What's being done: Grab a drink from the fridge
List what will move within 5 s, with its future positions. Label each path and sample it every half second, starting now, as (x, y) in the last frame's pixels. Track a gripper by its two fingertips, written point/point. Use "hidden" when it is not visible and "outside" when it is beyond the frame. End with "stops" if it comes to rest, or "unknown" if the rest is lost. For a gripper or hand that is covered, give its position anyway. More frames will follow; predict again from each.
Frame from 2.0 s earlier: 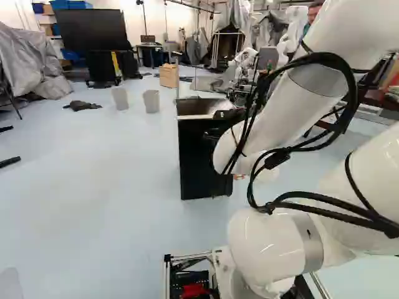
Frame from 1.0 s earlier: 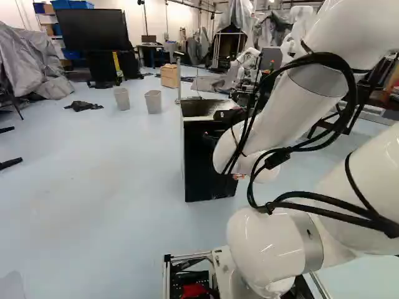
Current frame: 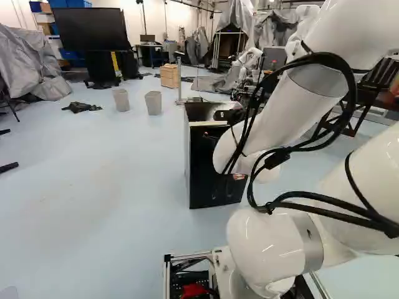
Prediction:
black mini fridge door: (219, 166) (222, 167) (226, 168) (233, 167) (236, 167) stops
robot's right gripper: (206, 134)/(233, 133) (206, 134)/(233, 133) (206, 134)/(233, 133) (206, 134)/(233, 133) (204, 134)/(231, 133) (202, 134)/(229, 133) (199, 134)/(226, 133) (195, 133)/(222, 133) (193, 130)/(220, 132) (191, 126)/(218, 131) (190, 123)/(217, 129)

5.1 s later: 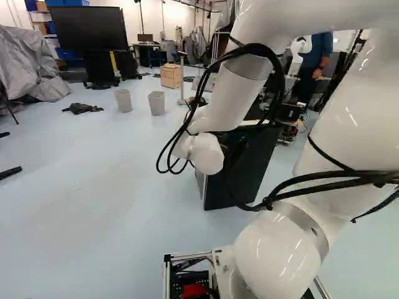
robot's right gripper: (190, 124)/(217, 130) (195, 127)/(221, 134) (201, 130)/(226, 139) (204, 133)/(229, 141) (204, 137)/(228, 145) (201, 136)/(224, 145) (200, 134)/(223, 143) (202, 133)/(224, 143) (204, 132)/(225, 142) (206, 131)/(227, 142) (208, 130)/(229, 141)

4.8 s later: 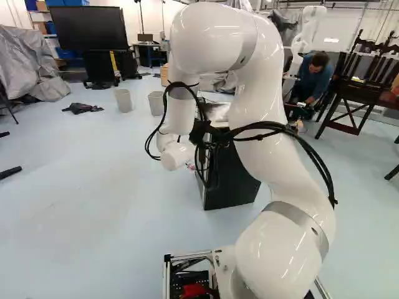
black mini fridge door: (237, 167) (237, 167) (237, 167) (238, 169) (241, 175) (245, 180) (248, 184) (251, 186) (254, 188) (258, 190) (266, 192)
robot's right gripper: (208, 130)/(228, 141) (210, 130)/(230, 141) (212, 130)/(232, 141) (215, 132)/(236, 143) (219, 136)/(241, 147) (224, 141)/(248, 151) (230, 146)/(257, 156) (239, 152)/(268, 162) (251, 157)/(283, 169) (266, 162)/(301, 176) (282, 166)/(318, 184)

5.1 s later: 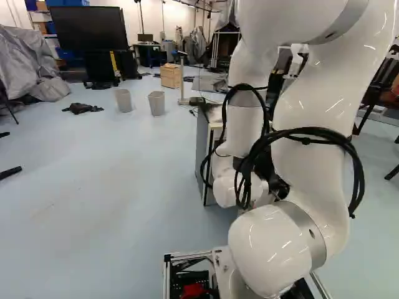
black mini fridge door: (267, 192) (276, 192) (284, 191) (291, 188) (298, 185) (302, 183) stops
robot's right gripper: (285, 166)/(320, 185) (297, 163)/(327, 186) (309, 161)/(334, 185) (321, 159)/(341, 184) (332, 157)/(349, 183) (329, 157)/(348, 182) (308, 151)/(335, 172) (286, 146)/(316, 163) (268, 141)/(297, 152) (253, 136)/(281, 144) (245, 135)/(271, 140)

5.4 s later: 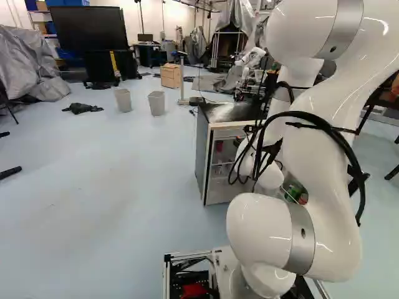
robot's right gripper: (239, 137)/(264, 141) (232, 142)/(255, 144) (227, 146)/(248, 147) (228, 150)/(247, 150) (227, 152)/(246, 152) (223, 155)/(240, 153) (220, 157)/(237, 155) (218, 160)/(234, 158) (217, 158)/(233, 156) (217, 156)/(232, 153) (215, 154)/(229, 150)

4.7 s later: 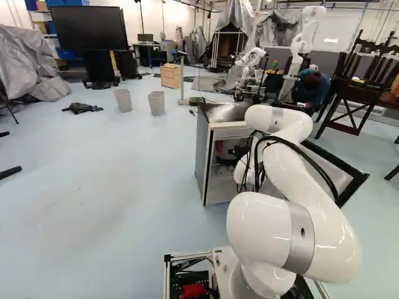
robot's right gripper: (216, 155)/(231, 152) (214, 153)/(229, 149) (213, 152)/(228, 147) (213, 150)/(227, 146) (212, 149)/(226, 144) (212, 147)/(226, 142) (214, 145)/(221, 142) (215, 145)/(220, 143) (216, 148)/(220, 146) (218, 151)/(219, 151) (220, 156)/(221, 156)

